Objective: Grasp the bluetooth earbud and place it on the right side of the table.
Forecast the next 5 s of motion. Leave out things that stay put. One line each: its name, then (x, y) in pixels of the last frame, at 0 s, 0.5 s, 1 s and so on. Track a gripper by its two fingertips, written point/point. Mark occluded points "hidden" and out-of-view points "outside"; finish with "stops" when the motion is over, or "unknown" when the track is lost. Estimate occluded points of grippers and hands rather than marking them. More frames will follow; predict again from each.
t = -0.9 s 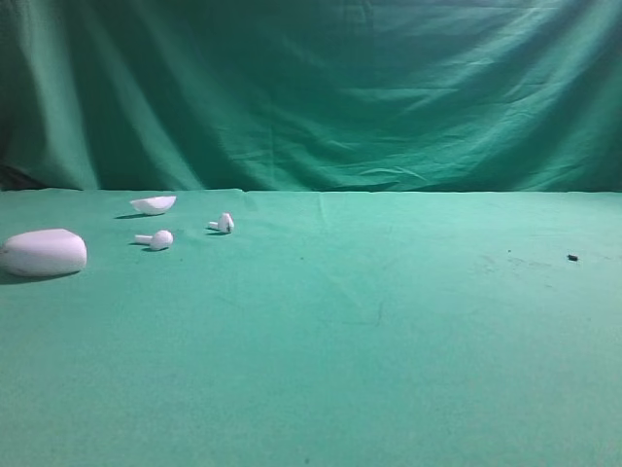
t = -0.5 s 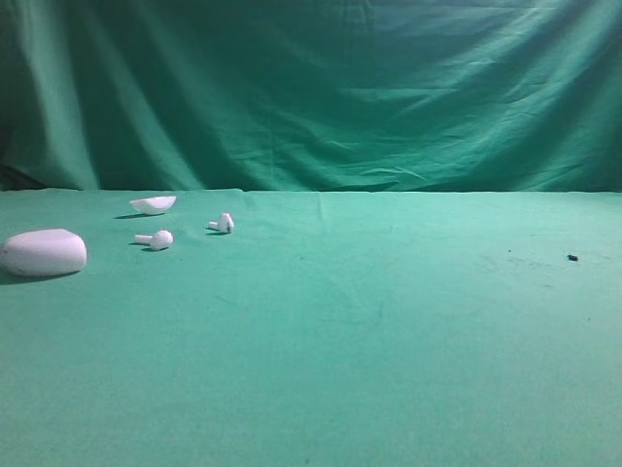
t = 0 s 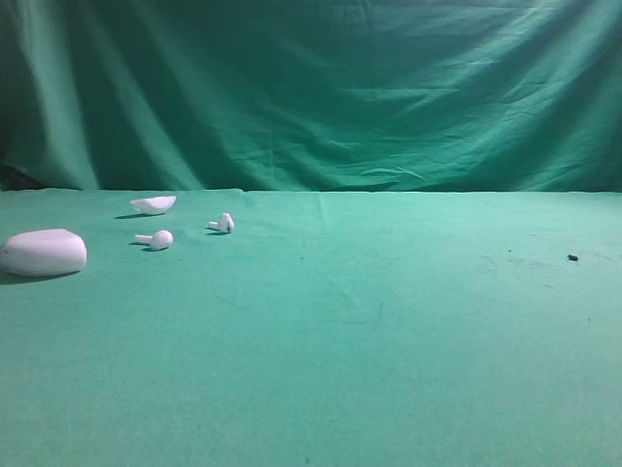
white bluetooth earbud: (223, 223) (223, 223) (223, 223) (223, 223) (223, 223) (223, 223) (223, 223) (217, 223) (268, 91) (477, 128) hidden
black robot gripper: outside outside outside (440, 60)/(454, 63) (352, 122)/(378, 120) (264, 184)/(302, 177) (195, 234)/(244, 226) (207, 230)/(224, 227) (259, 93)/(277, 89) (465, 134)/(490, 129) (604, 204)/(620, 200)

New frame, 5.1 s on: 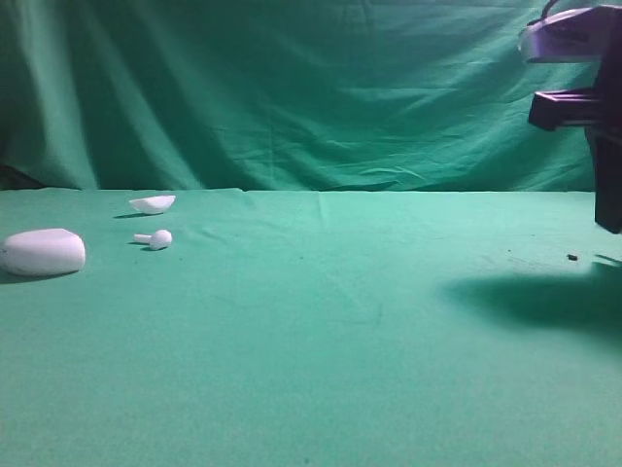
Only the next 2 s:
black robot gripper: (614, 233)/(620, 228) (598, 255)/(620, 249) outside outside outside

